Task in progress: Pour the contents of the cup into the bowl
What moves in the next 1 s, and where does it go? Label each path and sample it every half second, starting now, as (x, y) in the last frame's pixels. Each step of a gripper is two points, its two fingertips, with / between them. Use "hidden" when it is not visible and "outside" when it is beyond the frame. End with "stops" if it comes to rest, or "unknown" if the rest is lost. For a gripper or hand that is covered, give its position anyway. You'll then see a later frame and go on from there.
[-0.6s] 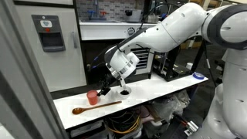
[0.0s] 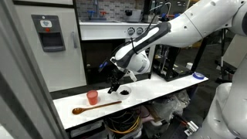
gripper: (107, 83)/(109, 92) (112, 77)/(115, 86) (120, 72)/(119, 81)

